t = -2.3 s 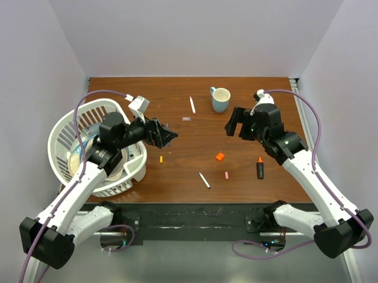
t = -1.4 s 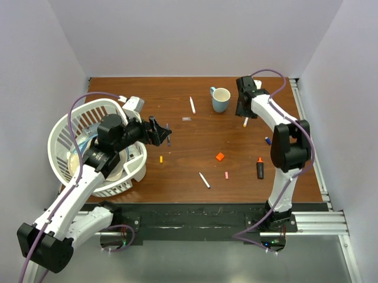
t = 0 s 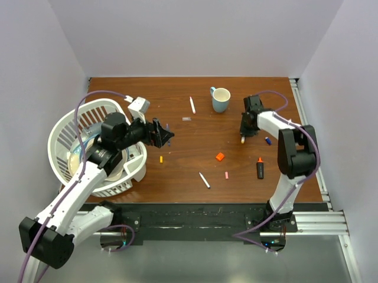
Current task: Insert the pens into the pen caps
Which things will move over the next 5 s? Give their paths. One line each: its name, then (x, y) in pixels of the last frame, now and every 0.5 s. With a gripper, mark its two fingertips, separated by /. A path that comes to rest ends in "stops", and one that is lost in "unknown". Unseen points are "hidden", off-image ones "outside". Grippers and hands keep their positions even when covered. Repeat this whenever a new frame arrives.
white marker with yellow tip: (244, 133) (213, 128) (209, 122) (207, 120) (206, 126) (205, 128) (202, 124) (188, 112) (150, 115) (126, 127) (122, 128)
robot's left gripper: (159, 127)/(173, 133) (181, 137)/(191, 141) (197, 136)/(203, 139) (206, 134)/(207, 134) (204, 140)/(204, 140) (203, 143)/(203, 143) (204, 140)/(204, 140) (191, 129)/(191, 129) (152, 127)/(152, 127) (131, 138)/(131, 138) (128, 138)/(128, 138)
robot's right gripper: (243, 135)/(244, 135) (211, 128)/(212, 128) (205, 125)/(206, 125) (206, 126)/(206, 126) (206, 122)/(210, 123) (208, 120)/(208, 120) (208, 121)/(208, 121) (206, 125)/(208, 125) (176, 146)/(182, 146) (162, 157)/(168, 156) (160, 157)/(166, 156)

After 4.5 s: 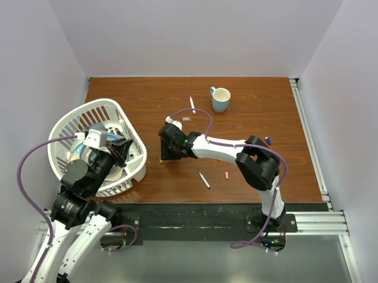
white marker with yellow tip: (124, 128) (122, 128) (117, 129) (115, 129) (115, 130) (116, 130) (116, 130) (115, 130) (115, 130) (123, 128) (144, 130)
small yellow pen cap: (161, 159) (161, 159) hidden hidden hidden (190, 165) (190, 165) (190, 165) (190, 165) (191, 166) (199, 166)
robot's left gripper: (130, 138)/(130, 138) (128, 138)/(128, 138) (124, 138)/(124, 138) (122, 138)/(122, 138) (123, 139)/(123, 139) (123, 139)/(123, 139) (123, 139)/(123, 139) (124, 140)/(124, 140) (124, 140)/(124, 140) (128, 138)/(128, 138) (148, 140)/(148, 140)
robot's right gripper: (162, 157)/(168, 157) (159, 157)/(165, 157) (168, 159)/(170, 158) (190, 168)/(190, 166) (193, 168)/(193, 166) (189, 159)/(189, 152) (188, 149)/(195, 150) (194, 159)/(198, 163) (191, 161)/(195, 166) (193, 164)/(195, 167) (199, 163)/(199, 164)

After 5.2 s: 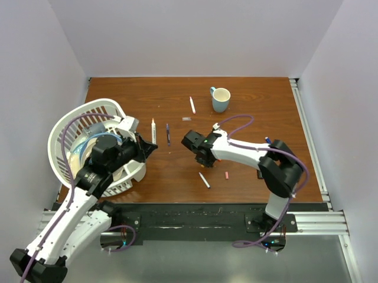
white marker with yellow tip: (154, 131) (173, 145) (177, 148) (178, 150) (178, 150) (179, 151) (181, 152) (184, 151) (186, 150) (186, 138) (180, 122)
small yellow pen cap: (203, 165) (195, 143) (188, 136) (183, 131) (181, 134) (181, 138) (184, 139) (187, 138) (189, 138) (187, 126) (180, 111)
robot's left gripper: (156, 145)/(156, 145) (174, 159)/(174, 159) (178, 163)/(178, 163) (178, 164)/(178, 164) (178, 163)/(178, 163) (178, 163)/(178, 163) (180, 164)/(180, 164) (183, 161)/(183, 161) (185, 161)/(185, 161) (188, 148)/(188, 148) (183, 133)/(183, 133)
robot's right gripper: (204, 161)/(205, 161) (197, 140)/(198, 140) (188, 128)/(189, 128) (183, 126)/(183, 125) (182, 131)/(183, 131) (180, 134)/(181, 134) (183, 139)/(183, 139) (185, 139)/(186, 139) (186, 140)/(187, 140) (186, 155)/(187, 154) (188, 167)/(193, 165)

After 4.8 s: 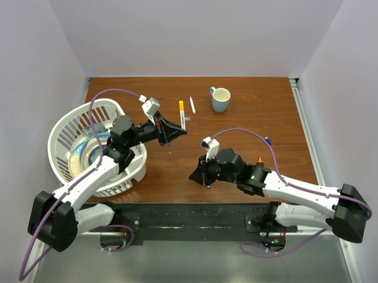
white marker with yellow tip: (182, 117) (179, 129) (188, 136) (215, 137) (235, 138) (235, 138) (236, 137) (236, 137) hidden hidden hidden
small yellow pen cap: (181, 106) (179, 118) (180, 125) hidden hidden hidden (234, 128) (234, 128) hidden hidden hidden
black highlighter with orange tip: (260, 169) hidden hidden hidden (260, 169) (260, 169) (260, 169) (259, 168) (242, 160) (226, 152) (208, 143)
robot's left gripper: (186, 130)/(186, 130) (180, 146)/(180, 146) (180, 149)/(181, 151) (164, 137)/(177, 147) (152, 135)/(168, 144) (150, 135)/(166, 143) (148, 134)/(165, 142) (150, 136)/(167, 144) (152, 137)/(167, 146) (166, 139)/(178, 147) (181, 139)/(193, 147)
robot's right gripper: (189, 177)/(190, 177) (178, 138)/(187, 133) (176, 134)/(176, 134) (218, 124)/(219, 124) (234, 135)/(236, 135) (234, 134)/(240, 134) (261, 150)/(271, 151) (255, 162)/(265, 163) (255, 164)/(260, 165) (231, 149)/(237, 149) (199, 139)/(204, 140)

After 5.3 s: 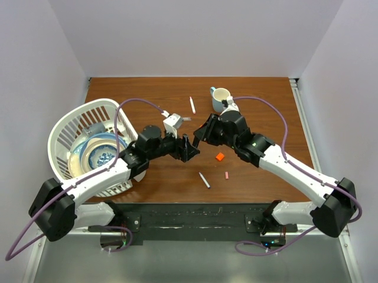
black highlighter with orange tip: (197, 138) (195, 140) (182, 144) (172, 147) (165, 149) (165, 149) (162, 148) (160, 148) (159, 147) (159, 145) (166, 144)
orange highlighter cap: (220, 157) (220, 157) (220, 157) (220, 157) (220, 157) (220, 157) (220, 157) hidden hidden (219, 140) (206, 132)
robot's left gripper: (188, 143)/(199, 150) (197, 142)/(197, 143) (187, 145)/(188, 146) (170, 150)/(171, 151) (166, 150)/(167, 151) (165, 151)/(166, 152) (163, 150)/(164, 151) (162, 150)/(163, 151) (161, 149)/(162, 150) (161, 147)/(162, 148) (167, 146)/(169, 147)
robot's right gripper: (195, 133)/(200, 134) (193, 136)/(197, 137) (198, 129)/(208, 126) (215, 140)/(223, 131) (223, 154)/(224, 144) (221, 159)/(220, 150) (220, 158)/(219, 150) (216, 158)/(216, 150) (214, 149)/(215, 145) (215, 140)/(219, 137) (211, 141)/(215, 140)

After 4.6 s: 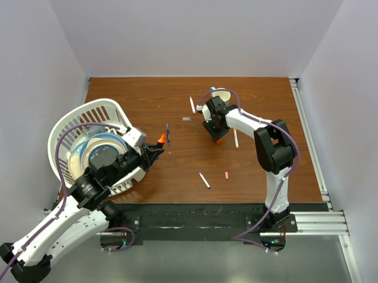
black highlighter with orange tip: (159, 145) (169, 144) (176, 143) (176, 145) (176, 146) (177, 150) (175, 142) (173, 153) (175, 165) (176, 169) (177, 173)
orange highlighter cap: (219, 140) (202, 129) (187, 122) (182, 129) (178, 135) hidden (177, 131) (175, 141) (179, 156) (181, 161) (182, 166)
robot's left gripper: (161, 147)/(162, 148) (171, 146)/(172, 147) (178, 144)/(179, 145) (178, 144)/(179, 144) (179, 145)/(180, 146) (181, 149)/(182, 150) (177, 141)/(178, 142) (176, 152)/(177, 153) (180, 170)/(180, 171) (181, 175)/(181, 177) (182, 175)/(182, 177)
robot's right gripper: (215, 140)/(218, 138) (202, 133)/(207, 132) (184, 117)/(189, 118) (177, 124)/(181, 124) (176, 132)/(181, 132) (180, 137)/(185, 137) (172, 139)/(184, 138) (178, 145)/(190, 135) (177, 162)/(183, 146) (180, 169)/(184, 155) (179, 170)/(180, 160)

